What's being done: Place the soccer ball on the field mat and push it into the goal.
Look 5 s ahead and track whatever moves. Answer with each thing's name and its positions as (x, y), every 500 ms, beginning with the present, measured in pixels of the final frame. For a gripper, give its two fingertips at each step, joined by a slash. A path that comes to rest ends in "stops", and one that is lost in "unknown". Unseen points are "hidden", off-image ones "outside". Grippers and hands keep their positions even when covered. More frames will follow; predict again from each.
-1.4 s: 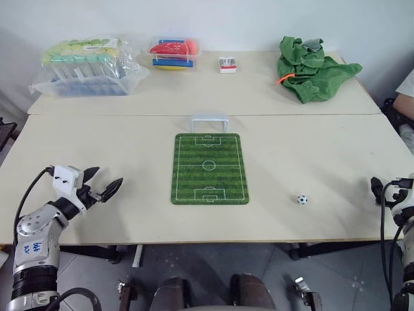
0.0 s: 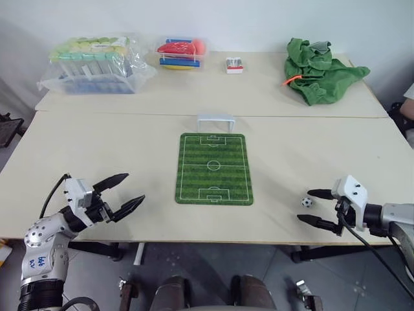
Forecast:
small black-and-white soccer ball: (307, 202) (272, 198) (229, 194) (209, 195) (207, 194) (206, 193) (207, 192) (205, 192) (202, 145) (198, 129) (197, 126)
left gripper: (129, 174)/(145, 195) (129, 179)/(143, 202) (129, 186)/(142, 211) (128, 190)/(140, 217) (127, 188)/(140, 214) (126, 185)/(140, 211) (130, 184)/(143, 211) (129, 189)/(139, 217) (126, 177)/(138, 203) (109, 167)/(127, 187) (92, 165)/(112, 182)
right gripper: (307, 192)/(297, 216) (270, 191)/(265, 209) (224, 188)/(224, 201) (203, 189)/(206, 201) (201, 188)/(204, 202) (199, 186)/(202, 203) (197, 189)/(198, 200) (197, 200)/(197, 204) (208, 140)/(207, 143) (245, 139)/(242, 155) (281, 151)/(276, 176)

